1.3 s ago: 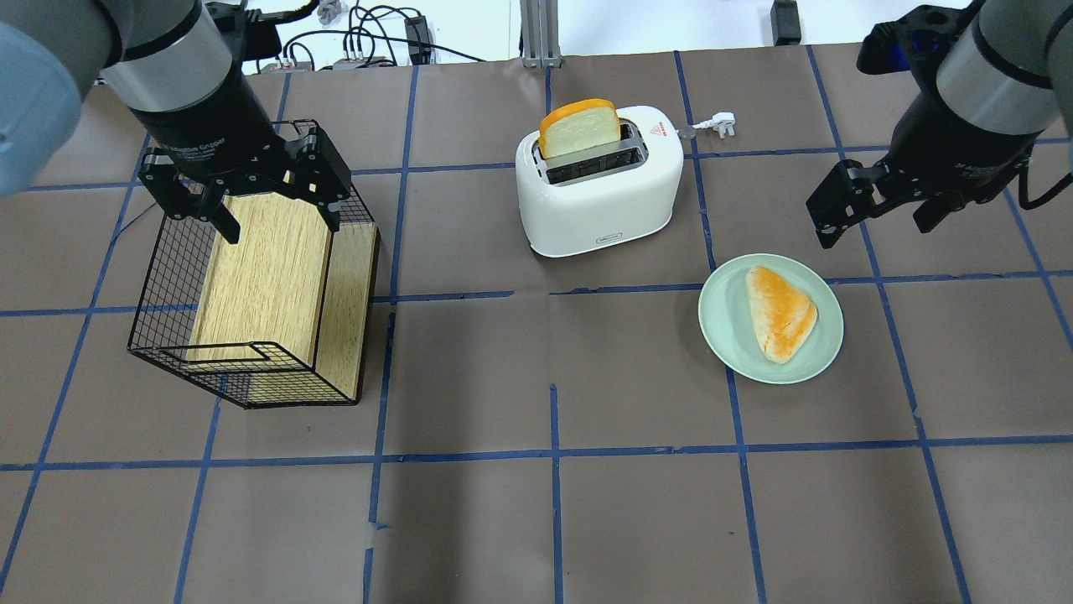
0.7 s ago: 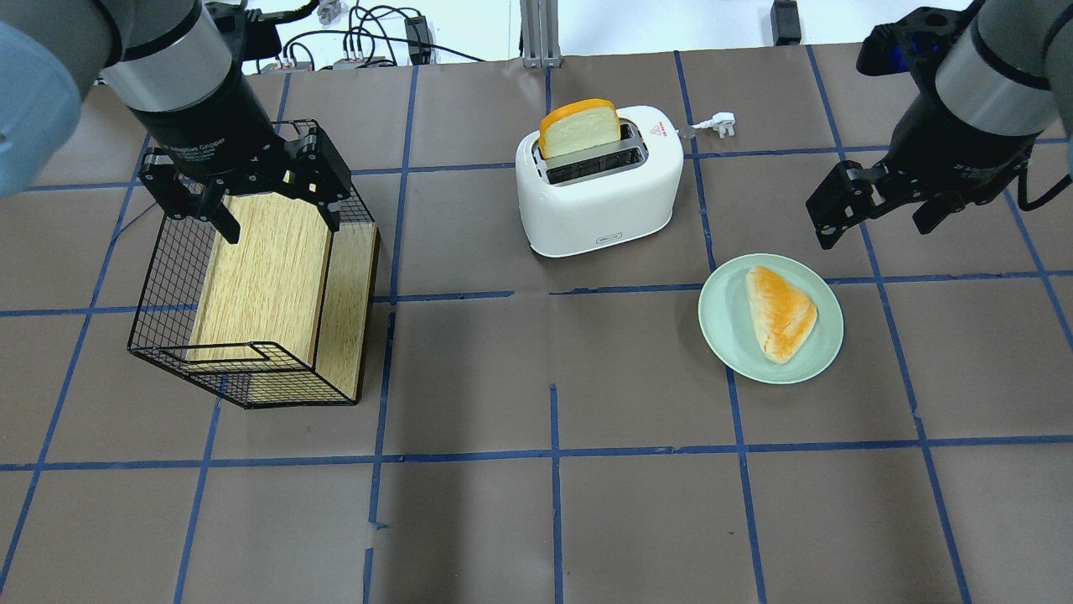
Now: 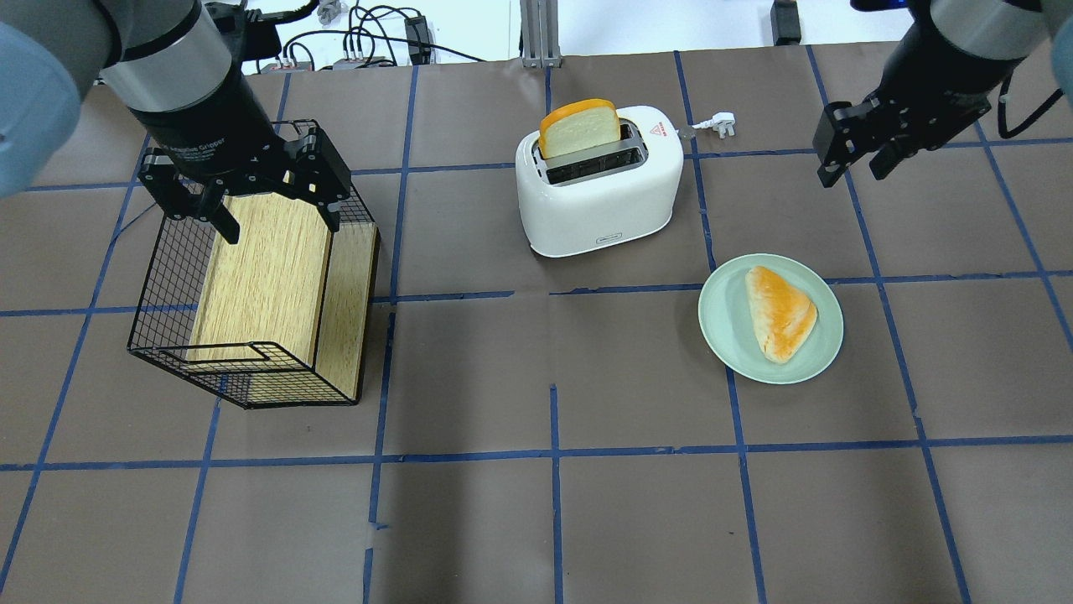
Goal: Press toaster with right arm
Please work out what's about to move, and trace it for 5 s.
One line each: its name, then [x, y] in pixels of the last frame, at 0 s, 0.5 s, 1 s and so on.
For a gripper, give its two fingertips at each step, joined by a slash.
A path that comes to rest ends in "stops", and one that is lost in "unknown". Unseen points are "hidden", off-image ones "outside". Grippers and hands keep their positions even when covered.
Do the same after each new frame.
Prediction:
right gripper: [827, 185]/[878, 176] [789, 126]/[796, 126] [730, 126]/[735, 128] [717, 129]/[722, 131] [703, 132]/[709, 135] [696, 134]/[701, 138] [691, 136]/[696, 140] [689, 139]/[694, 142] [687, 142]/[692, 145] [687, 142]/[693, 145] [722, 92]/[755, 83]

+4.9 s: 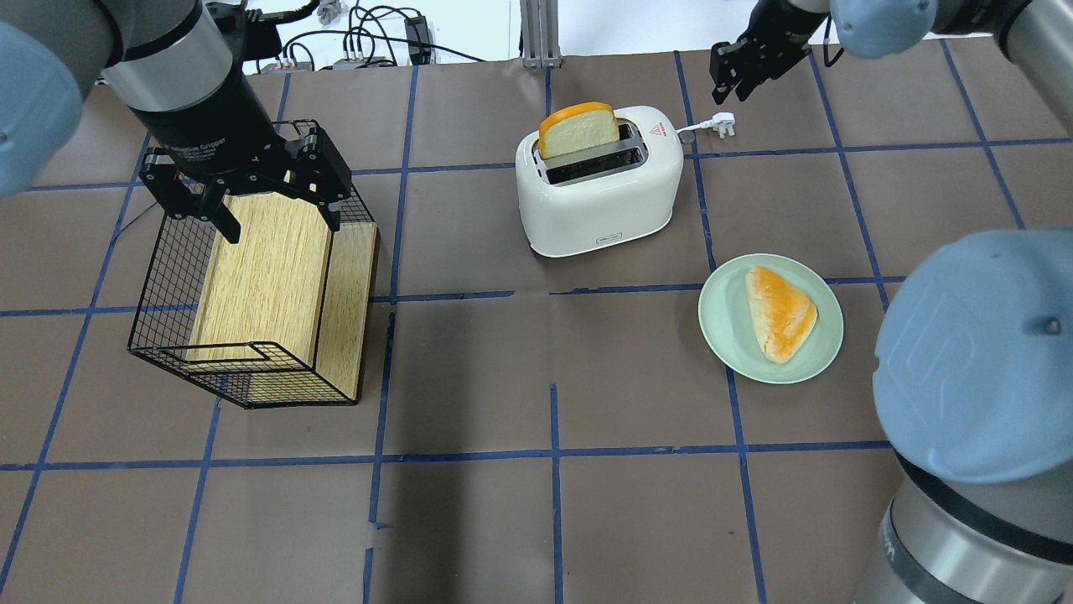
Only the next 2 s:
right gripper: [718, 102]/[741, 97] [740, 62]/[807, 37] [769, 105]/[855, 79] [780, 171]/[875, 148] [783, 193]/[878, 171]

